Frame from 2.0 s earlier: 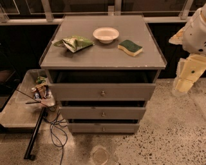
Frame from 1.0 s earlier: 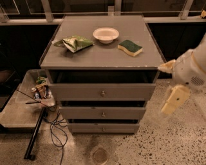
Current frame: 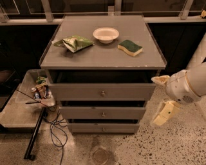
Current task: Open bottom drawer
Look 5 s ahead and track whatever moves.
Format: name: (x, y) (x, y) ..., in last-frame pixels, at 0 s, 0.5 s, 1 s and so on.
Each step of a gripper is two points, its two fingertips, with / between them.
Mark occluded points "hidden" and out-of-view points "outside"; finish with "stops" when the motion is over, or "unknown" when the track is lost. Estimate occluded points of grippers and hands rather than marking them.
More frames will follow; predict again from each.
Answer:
robot gripper: (152, 79)/(154, 125) (146, 84)/(148, 127) (142, 92)/(142, 131) (140, 101)/(139, 136) (138, 107)/(137, 143) (136, 107)/(134, 141) (134, 108)/(132, 141) (131, 110)/(128, 140) (130, 112)/(127, 140) (128, 116)/(126, 144) (127, 119)/(124, 147)

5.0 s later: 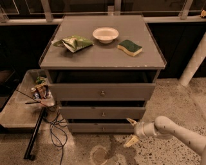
robot gripper: (127, 119)/(124, 147) (126, 120)/(123, 147) (125, 121)/(121, 147) (124, 121)/(119, 147) (124, 122)/(119, 147) (128, 121)/(120, 144) (129, 120)/(120, 143) (127, 120)/(118, 141) (124, 120)/(116, 141) (123, 120)/(115, 140) (123, 120)/(115, 138)

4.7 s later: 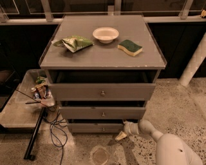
robot gripper: (123, 120)/(115, 140) (123, 120)/(115, 137) (121, 120)/(115, 131) (118, 123)/(115, 131) (117, 124)/(116, 131) (117, 125)/(116, 132) (117, 125)/(116, 132) (117, 125)/(116, 132) (118, 123)/(115, 132) (120, 121)/(115, 134) (123, 123)/(119, 136)

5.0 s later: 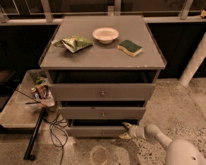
gray wooden drawer: (103, 128) (103, 129) (103, 131) (103, 131) (103, 131) (103, 131) (103, 131) stops
robot gripper: (123, 123)/(119, 136) (123, 126)/(121, 135) (123, 129)/(121, 136) (123, 129)/(121, 136) (123, 129)/(121, 136) (124, 129)/(122, 137) (124, 131)/(122, 138) (125, 133)/(123, 140) (125, 134)/(123, 141) (125, 133)/(124, 141) (125, 133)/(123, 145)

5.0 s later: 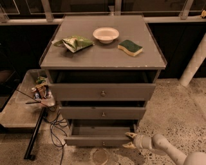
gray wooden drawer: (103, 133) (103, 133) (103, 134) (103, 135) (103, 135) (103, 135) (103, 135) (103, 136) (103, 137) stops
robot gripper: (125, 133)/(123, 145) (125, 135)/(124, 143) (126, 136)/(124, 144) (126, 137)/(124, 145) (126, 139)/(124, 146) (126, 138)/(124, 146) (126, 138)/(124, 146) (127, 139)/(125, 147) (128, 143)/(128, 148) (129, 144)/(128, 149) (129, 146)/(129, 150)

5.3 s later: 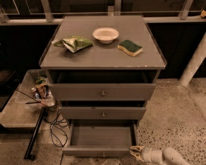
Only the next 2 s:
robot gripper: (130, 148)/(130, 151) (133, 159)/(134, 161) (134, 158)/(135, 164) (134, 150)/(134, 164) (134, 143)/(133, 164)

